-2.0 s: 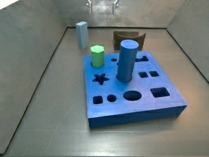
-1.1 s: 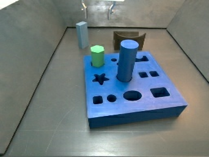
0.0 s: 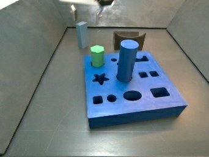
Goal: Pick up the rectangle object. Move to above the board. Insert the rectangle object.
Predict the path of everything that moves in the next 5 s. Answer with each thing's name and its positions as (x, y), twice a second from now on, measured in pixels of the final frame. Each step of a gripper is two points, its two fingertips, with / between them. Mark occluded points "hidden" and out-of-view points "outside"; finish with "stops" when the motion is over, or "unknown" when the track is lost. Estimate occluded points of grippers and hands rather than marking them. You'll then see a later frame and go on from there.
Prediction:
light blue rectangular block: (82, 35) (82, 35) (81, 35) (79, 34) (78, 35) (79, 35) (78, 26) (76, 16) (75, 9) hidden hidden
gripper: (96, 25)/(77, 22) (92, 30)/(74, 27) (90, 33)/(72, 29) (85, 37)/(75, 34) (84, 38)/(76, 36) (84, 37)/(76, 35) (82, 36)/(74, 34) (81, 22)/(73, 21) (80, 7)/(71, 5) outside outside

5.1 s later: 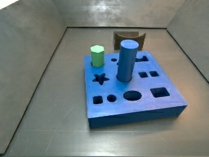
light blue rectangular block: hidden hidden hidden (85, 1) (92, 10) (99, 18) (112, 3) (123, 1) hidden hidden hidden
gripper: outside outside outside outside (109, 17)/(92, 16) (110, 19)/(93, 18) outside outside outside outside outside

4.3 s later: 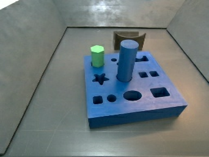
light blue rectangular block: hidden hidden hidden (180, 2) (184, 8) (188, 14) (190, 19) (184, 23) (180, 33) (177, 44) (175, 52)
gripper: outside outside outside outside (208, 0)/(185, 4) outside/(189, 9) (201, 23)/(180, 21) (192, 29)/(174, 25) (189, 43)/(172, 36) (187, 53)/(171, 45) (175, 65)/(165, 54)

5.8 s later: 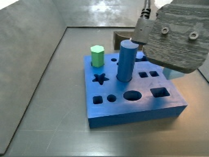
light blue rectangular block: (179, 54) (179, 54) (179, 53) (179, 54) (175, 63) (169, 71) (165, 76) (166, 77) (166, 77) (166, 77) (164, 86)
gripper: (183, 66)/(172, 54) (181, 65)/(172, 53) (185, 61)/(174, 51) (185, 62)/(174, 52) (178, 75)/(168, 64) (168, 81)/(160, 70) (167, 84)/(159, 74) (168, 86)/(159, 75) (167, 86)/(159, 75) (167, 84)/(160, 74) (168, 91)/(160, 80)

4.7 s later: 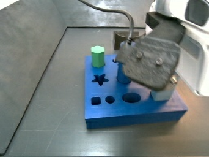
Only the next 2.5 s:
light blue rectangular block: (167, 79) (163, 91) hidden hidden hidden hidden
gripper: (168, 90)/(160, 79) (165, 98)/(158, 86) (163, 108)/(157, 95) (162, 108)/(156, 95) (163, 108)/(158, 95) (165, 109)/(160, 96)

